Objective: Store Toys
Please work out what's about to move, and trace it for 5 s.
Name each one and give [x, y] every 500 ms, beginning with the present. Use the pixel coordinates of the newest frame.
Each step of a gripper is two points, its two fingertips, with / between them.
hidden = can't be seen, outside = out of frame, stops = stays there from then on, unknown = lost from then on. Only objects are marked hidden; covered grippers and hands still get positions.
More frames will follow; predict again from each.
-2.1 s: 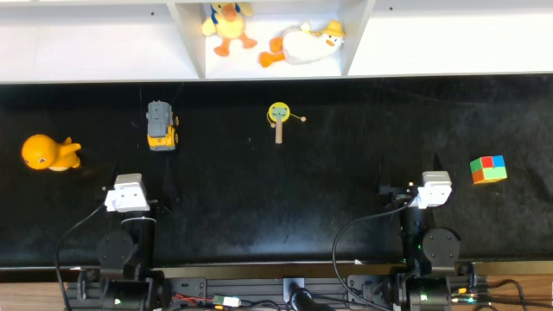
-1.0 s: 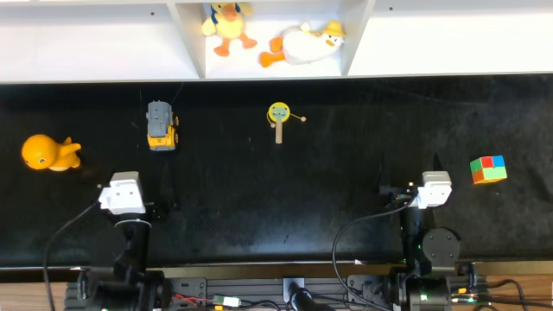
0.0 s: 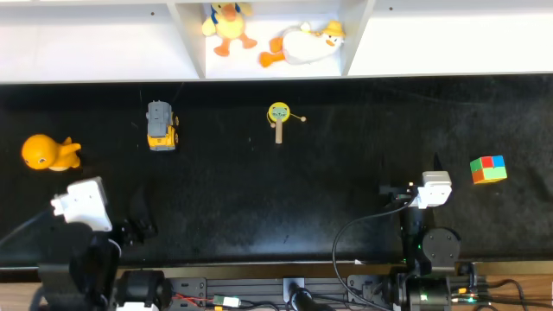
robot's left gripper: [88, 201]/[140, 189] [65, 201]/[114, 174] [39, 214]/[82, 178] [30, 218]/[72, 183] [13, 211]/[60, 184] [17, 185]/[67, 174] [4, 176]/[56, 167] [6, 173]/[55, 164] [7, 164]/[54, 157] [12, 160]/[56, 153] [30, 154]/[39, 153]

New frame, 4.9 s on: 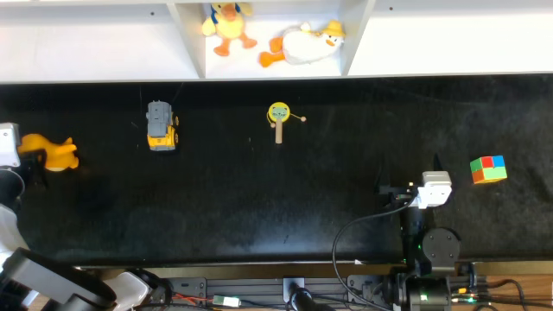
orange dinosaur toy: [46, 153] [37, 126] [28, 99] [28, 85] [28, 71] [33, 63] [36, 58] [35, 54] [35, 51] stops
robot's left gripper: [27, 155]/[41, 153] [25, 141]/[31, 140] [10, 103]/[16, 102] [14, 78]/[19, 77] [9, 71]/[14, 70] [23, 65]/[27, 64] [17, 60]/[22, 59] [28, 55]/[32, 54] [25, 53]/[30, 52] [28, 49]/[33, 48] [17, 47]/[51, 42]

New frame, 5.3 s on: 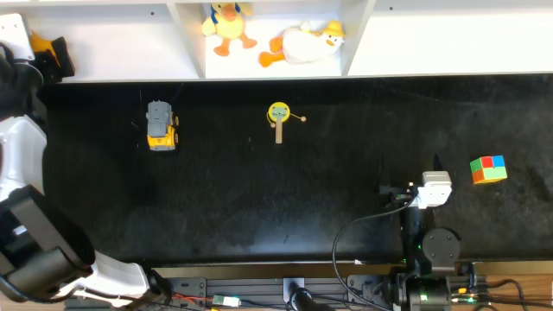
grey and yellow toy truck: [162, 126] [162, 126] [162, 126] [162, 126] [162, 126] [162, 126] [162, 126] [160, 126] [157, 126] [161, 125] [153, 115]
robot's left gripper: [11, 46]/[60, 40] [17, 67]/[63, 59] [12, 84]/[62, 77] [56, 141]/[100, 129] [118, 143]/[160, 140] [141, 140]/[181, 137] [133, 135]/[174, 130] [135, 136]/[175, 131] [144, 131]/[164, 128] [147, 129]/[167, 127] [137, 121]/[158, 119]

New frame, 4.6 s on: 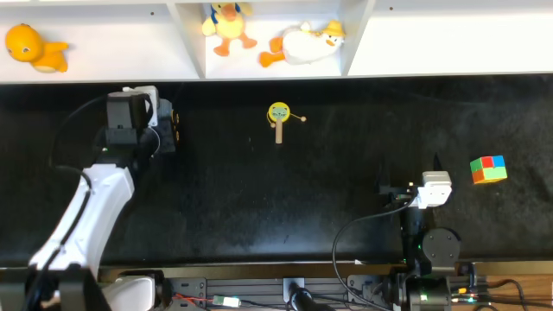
grey and yellow toy truck: [162, 124] [150, 113] [147, 85] [148, 60] [142, 51] [141, 46] [143, 43] stops
robot's left gripper: [148, 128]/[168, 126] [135, 118]/[157, 116] [132, 91]/[154, 88] [135, 61]/[156, 59] [127, 55]/[148, 52] [127, 49]/[148, 46] [130, 46]/[151, 43] [122, 52]/[165, 47] [117, 86]/[162, 81] [101, 113]/[150, 107] [99, 141]/[149, 136]

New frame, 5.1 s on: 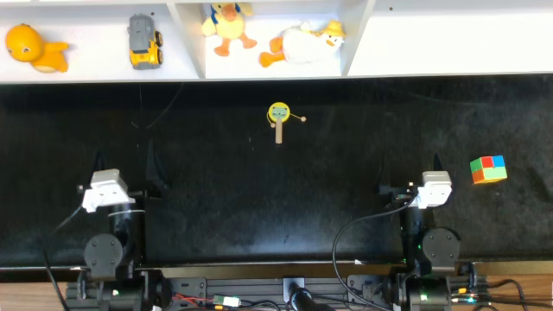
robot's left gripper: [99, 148]/[149, 142] [110, 165]/[157, 158] stops
robot's right gripper: [383, 155]/[431, 153] [383, 155]/[431, 153] [383, 155]/[431, 153] [383, 155]/[431, 153] [378, 154]/[423, 155] [357, 153]/[406, 158] [308, 144]/[356, 145] [275, 130]/[318, 134] [255, 136]/[296, 136] [258, 138]/[298, 138] [265, 134]/[305, 135]

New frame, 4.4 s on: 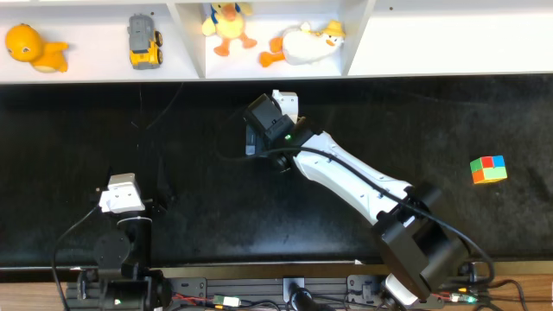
yellow rattle drum: hidden hidden hidden hidden hidden hidden hidden hidden [384, 124] [392, 102] [402, 75]
robot's right gripper: [256, 139]/[297, 139] [265, 133]/[305, 135] [264, 141]/[303, 141] [267, 143]/[298, 142] [266, 138]/[289, 137] [272, 138]/[282, 137] [278, 141]/[282, 141] [309, 135]/[314, 135] [367, 153]/[372, 154] [404, 143]/[408, 144] [399, 96]/[404, 95]

